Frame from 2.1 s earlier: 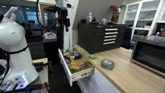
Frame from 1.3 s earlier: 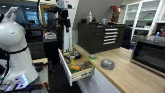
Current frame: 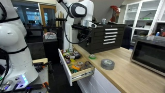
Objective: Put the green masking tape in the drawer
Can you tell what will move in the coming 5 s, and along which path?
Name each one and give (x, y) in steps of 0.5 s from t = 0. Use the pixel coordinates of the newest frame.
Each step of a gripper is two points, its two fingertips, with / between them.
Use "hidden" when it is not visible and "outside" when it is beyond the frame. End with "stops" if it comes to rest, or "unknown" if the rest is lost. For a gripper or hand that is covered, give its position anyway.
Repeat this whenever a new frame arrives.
gripper: (86, 47)/(80, 44) (88, 47)/(81, 44) (89, 48)/(82, 46) (94, 51)/(87, 48) (94, 51)/(87, 49) (96, 51)/(88, 50) (96, 51)/(89, 50) (93, 53)/(86, 51) (92, 54)/(85, 53) (92, 55)/(85, 55) (92, 56)/(85, 55)

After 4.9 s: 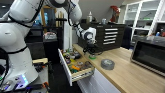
green masking tape roll: (92, 57) (92, 57) (92, 57) (92, 57) (91, 55) (89, 53) (86, 53) (81, 56) (77, 60) (76, 65) (76, 67)
gripper: (92, 56)/(85, 55) (91, 57)/(85, 57) (90, 57)/(86, 57) (89, 57)/(89, 57) (90, 56)/(89, 56) (90, 52)/(89, 52) (83, 52)/(82, 52) (76, 55)/(76, 55) (74, 60)/(74, 59) (75, 61)/(74, 61) (78, 58)/(73, 58)

